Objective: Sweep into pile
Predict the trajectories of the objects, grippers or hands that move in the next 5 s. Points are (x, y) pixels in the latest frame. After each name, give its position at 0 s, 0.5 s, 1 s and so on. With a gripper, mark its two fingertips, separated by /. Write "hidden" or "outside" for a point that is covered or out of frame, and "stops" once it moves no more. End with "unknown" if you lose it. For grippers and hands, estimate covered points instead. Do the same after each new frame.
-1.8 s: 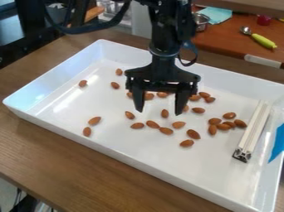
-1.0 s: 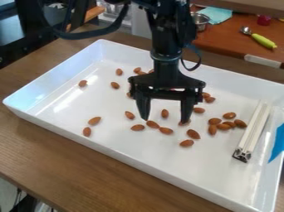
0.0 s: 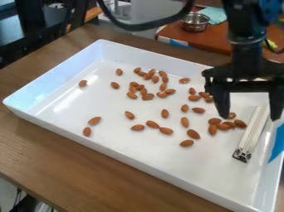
silver aluminium bar: (253, 131) (253, 131) (253, 131) (253, 131) (250, 131) (226, 125) (186, 115) (147, 109) (144, 81) (182, 77) (209, 100)
brown almonds: (165, 101) (165, 101) (165, 101) (165, 101) (165, 101) (162, 101) (158, 100) stops
black robot gripper: (225, 119)/(275, 120) (237, 121)/(282, 125) (237, 125)/(282, 129) (236, 128)/(280, 133) (238, 132)/(267, 135) (217, 127)/(237, 129) (176, 116)/(195, 118) (136, 109)/(154, 112) (131, 81)/(149, 82) (170, 78)/(190, 77) (199, 101)/(221, 101)

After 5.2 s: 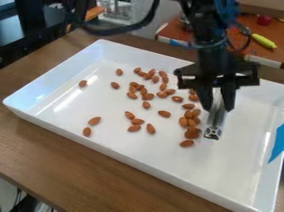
silver aluminium bar: (217, 110) (215, 120) (200, 122) (170, 115) (140, 109) (116, 107) (91, 104) (155, 88) (197, 110) (218, 114) (197, 103)
brown almonds: (157, 100) (157, 100) (155, 100) (146, 98) (134, 97) (121, 95) (111, 94) (111, 94) (111, 94) (111, 94) (108, 93)
black robot gripper: (208, 111)/(229, 111) (206, 121)/(227, 122) (190, 124)/(210, 123) (159, 116)/(177, 116) (128, 111)/(146, 110) (103, 107)/(120, 107) (79, 101)/(95, 103) (147, 88)/(165, 88) (188, 111)/(207, 112) (210, 116)/(229, 117) (189, 104)/(207, 105)

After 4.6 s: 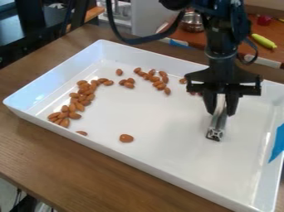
silver aluminium bar: (220, 113) (191, 100) (162, 87) (146, 79) (138, 73) (122, 74) (99, 79) (111, 60) (144, 61) (156, 68) (161, 68)
brown almonds: (111, 94) (108, 93) (105, 92) (103, 91) (100, 90) (96, 90) (91, 91) stops
black robot gripper: (212, 114)/(231, 116) (184, 102)/(202, 102) (156, 89)/(172, 88) (141, 82)/(156, 79) (133, 77)/(148, 73) (116, 78)/(130, 73) (93, 84)/(106, 76) (106, 66)/(118, 57) (139, 65)/(152, 56) (151, 72)/(163, 65) (155, 72)/(167, 64)

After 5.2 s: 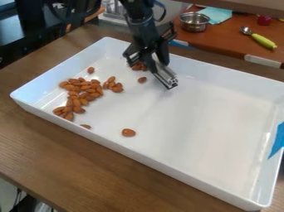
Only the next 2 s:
silver aluminium bar: (159, 69) (139, 72) (133, 72) (150, 78) (160, 81)
black robot gripper: (154, 73)/(166, 66) (134, 77)/(147, 69) (127, 77)/(142, 68) (143, 83)/(158, 75) (153, 86)/(168, 80)

